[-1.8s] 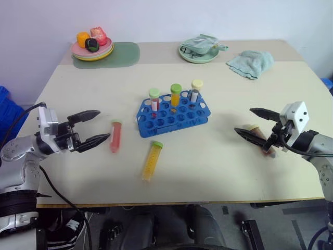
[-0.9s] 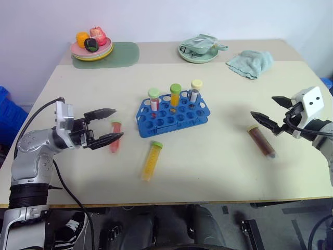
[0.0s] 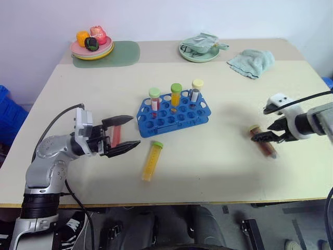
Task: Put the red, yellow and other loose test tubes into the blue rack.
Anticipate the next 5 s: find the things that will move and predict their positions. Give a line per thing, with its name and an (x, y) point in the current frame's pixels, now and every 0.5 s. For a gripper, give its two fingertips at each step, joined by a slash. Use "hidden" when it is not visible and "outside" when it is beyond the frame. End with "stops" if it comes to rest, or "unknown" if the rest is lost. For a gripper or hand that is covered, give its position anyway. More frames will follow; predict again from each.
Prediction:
brown test tube with cream cap: (262, 141) (262, 141) (262, 141) (262, 141) (258, 135) (244, 107) (226, 86) (203, 93) (200, 96) (198, 98) (196, 99)
red test tube with pale green cap: (116, 135) (116, 135) (116, 135) (116, 135) (115, 136) (114, 136) (113, 137) (111, 137) (110, 137) stops
left gripper: (134, 117)/(141, 141) (136, 120)/(144, 144) (138, 122)/(147, 147) (139, 124)/(148, 149) (137, 123)/(146, 149) (134, 116)/(142, 142) (131, 111)/(139, 135) (128, 109)/(138, 134) (126, 111)/(136, 136) (124, 113)/(134, 137) (123, 113)/(133, 137)
right gripper: (267, 128)/(251, 139) (270, 134)/(253, 146) (270, 137)/(255, 149) (266, 138)/(256, 146) (262, 133)/(253, 140) (248, 107)/(236, 111) (230, 88)/(215, 89) (207, 94)/(194, 96) (204, 96)/(192, 99) (202, 97)/(190, 100) (200, 98)/(188, 102)

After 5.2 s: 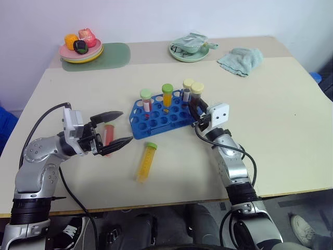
brown test tube with cream cap: (195, 99) (195, 106) (196, 106) (200, 106) (202, 107) stops
red test tube with pale green cap: (108, 139) (108, 139) (109, 138) (113, 136) (115, 136) (116, 136) (115, 136) (115, 136) (114, 136) hidden (116, 135)
left gripper: (123, 113)/(133, 137) (123, 112)/(133, 136) (123, 108)/(133, 132) (123, 112)/(132, 136) (122, 106)/(137, 123) (133, 118)/(148, 128) (143, 130)/(153, 139) (154, 143)/(159, 149) (153, 152)/(156, 157) (151, 162)/(153, 170) (153, 163)/(155, 169)
right gripper: (199, 98)/(188, 103) (203, 93)/(181, 104) (227, 86)/(204, 96) (238, 91)/(217, 104) (235, 99)/(220, 119) (231, 107)/(222, 132) (228, 109)/(218, 133) (224, 111)/(214, 135) (222, 111)/(212, 134) (221, 114)/(209, 137) (222, 114)/(209, 137)

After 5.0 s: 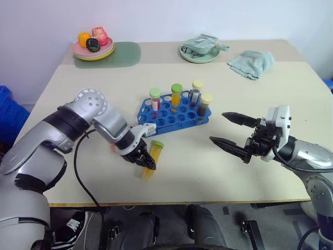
yellow test tube with green cap: (152, 161) (153, 161) (153, 160) (158, 140) (168, 116) (178, 91) (181, 97) (183, 103) (184, 108) (185, 110) (185, 113)
left gripper: (153, 163)/(155, 169) (153, 163)/(156, 169) (154, 162)/(156, 168) (157, 142)/(161, 148) (166, 116)/(172, 123) (175, 90)/(184, 98) (177, 96)/(187, 103) (178, 103)/(187, 109) (179, 109)/(188, 114) (167, 108)/(182, 121) (152, 105)/(171, 125)
right gripper: (222, 114)/(209, 137) (222, 114)/(209, 137) (222, 113)/(209, 136) (225, 114)/(212, 136) (228, 114)/(215, 136) (232, 114)/(219, 135) (234, 115)/(221, 135) (237, 116)/(224, 136) (240, 117)/(226, 136) (240, 115)/(226, 134) (240, 112)/(225, 132)

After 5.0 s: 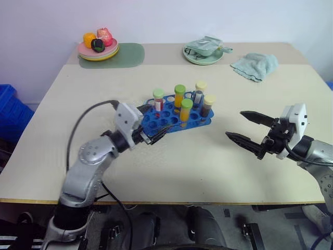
red test tube with pale green cap: hidden (118, 135) (116, 135) (111, 136) (113, 136) (115, 136) (116, 136) (113, 136) (110, 103) (149, 92) (162, 101)
left gripper: (152, 105)/(171, 125) (103, 109)/(125, 115) (101, 122)/(118, 128) (104, 130)/(122, 136) (107, 133)/(124, 139) (111, 132)/(126, 136) (113, 133)/(123, 136) (110, 133)/(120, 136) (106, 104)/(118, 102) (145, 91)/(157, 95) (158, 99)/(170, 105)
right gripper: (240, 112)/(225, 132) (233, 108)/(221, 129) (233, 109)/(220, 130) (233, 110)/(220, 131) (234, 113)/(222, 135) (234, 113)/(222, 134) (234, 112)/(222, 134) (234, 111)/(221, 133) (236, 112)/(224, 133) (238, 109)/(225, 130) (240, 109)/(226, 130)

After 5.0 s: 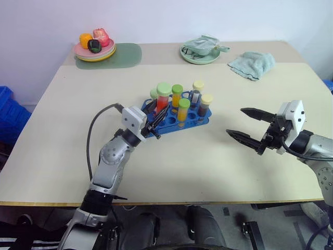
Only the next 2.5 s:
red test tube with pale green cap: (162, 101) (160, 105) (161, 108) (160, 111) (160, 117) (160, 118)
left gripper: (158, 99)/(170, 105) (157, 103)/(167, 108) (158, 107)/(169, 110) (153, 107)/(169, 113) (146, 108)/(168, 120) (144, 109)/(164, 127)

